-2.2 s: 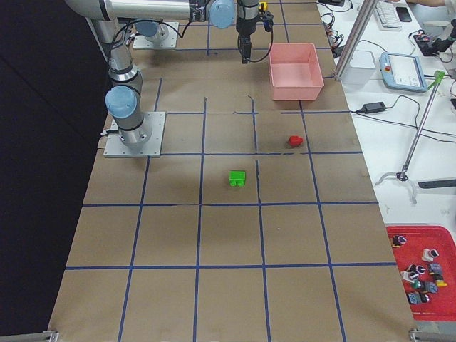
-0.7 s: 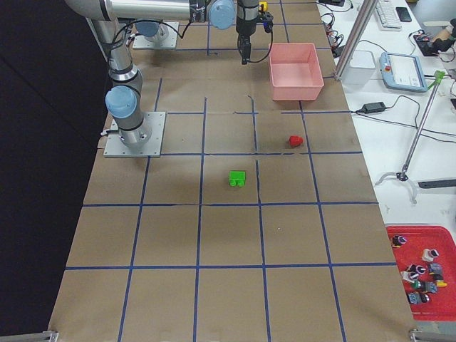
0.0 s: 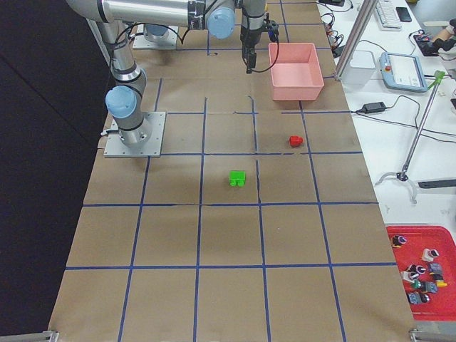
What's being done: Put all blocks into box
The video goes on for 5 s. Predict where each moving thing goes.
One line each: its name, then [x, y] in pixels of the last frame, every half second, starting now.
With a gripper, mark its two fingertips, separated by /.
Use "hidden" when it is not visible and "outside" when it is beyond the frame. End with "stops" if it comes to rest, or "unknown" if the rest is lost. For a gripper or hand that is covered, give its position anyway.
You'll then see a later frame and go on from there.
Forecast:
robot's left gripper: outside outside outside outside outside/[232, 5] [232, 9]/[230, 15] [231, 15]/[228, 21] [228, 16]/[226, 21] [228, 17]/[226, 20] [228, 17]/[227, 19] [229, 14]/[229, 15]
robot's right gripper: [245, 57]/[248, 72] [251, 87]/[254, 104] [248, 120]/[249, 140] [243, 148]/[243, 167] [241, 154]/[241, 173] [242, 159]/[242, 178] [240, 166]/[240, 185] [238, 169]/[238, 188] [234, 172]/[234, 191] stops

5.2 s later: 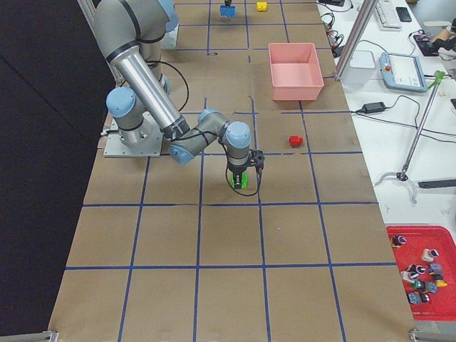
green block: [239, 180] [264, 139] [289, 99] [297, 65] [298, 60] [295, 70] stops
blue block: [227, 11] hidden hidden hidden [284, 2] hidden hidden hidden hidden [284, 63] [284, 63]
robot's left gripper: [229, 12]/[229, 13] [233, 2]/[233, 3] outside outside outside [288, 10]/[288, 11] [291, 31]/[291, 32] [293, 50]/[293, 51] [294, 41]/[299, 47] [291, 6]/[296, 14] outside
robot's right gripper: [237, 175]/[237, 188] [255, 156]/[257, 168] [288, 96]/[296, 105] [297, 52]/[306, 61] [297, 48]/[305, 57] [295, 46]/[307, 59] [302, 58]/[312, 72] [306, 93]/[313, 110] [303, 121]/[309, 138] [300, 133]/[303, 148] [292, 136]/[295, 150]

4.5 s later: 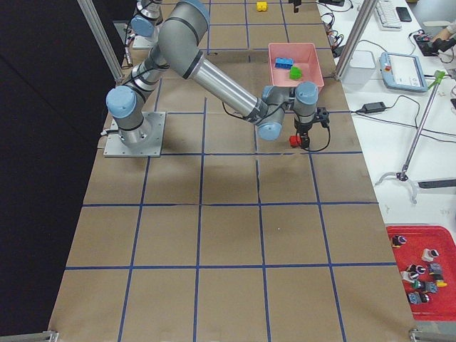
red block: [296, 141] [296, 141] [300, 125] [306, 99] [313, 74] [309, 64] [304, 56] [294, 60] [284, 65] stops
yellow block: [261, 6] [261, 6] [261, 6] [261, 6] [261, 6] [261, 6] [261, 6] hidden hidden hidden [284, 8]
robot's left gripper: [292, 8]/[297, 16] outside outside outside outside/[261, 5] [259, 4]/[261, 10] [260, 6]/[263, 12] [262, 6]/[263, 10] outside outside [281, 1]/[284, 6]
robot's right gripper: [300, 132]/[303, 147] [292, 136]/[295, 150] [293, 140]/[294, 146] [302, 132]/[304, 138] [313, 85]/[317, 90] [306, 57]/[310, 62] [301, 53]/[305, 58] [297, 49]/[305, 62] [297, 53]/[303, 68] [273, 54]/[277, 68] [252, 39]/[256, 53]

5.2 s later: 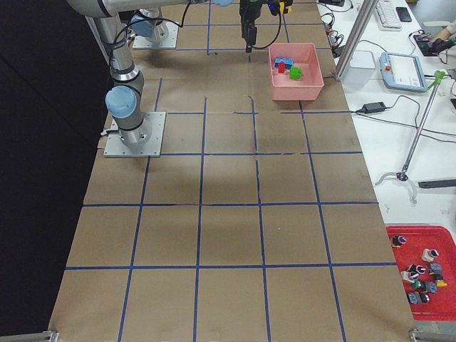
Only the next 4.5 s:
yellow block: [284, 8] [288, 38] [290, 53] [291, 57] stops
robot's left gripper: [282, 11]/[286, 16] [288, 42]/[293, 47] [290, 48]/[295, 54] [287, 28]/[294, 37] outside/[270, 7] outside outside outside stops
robot's right gripper: [244, 40]/[248, 54] [234, 46]/[235, 60] [238, 46]/[239, 60] stops

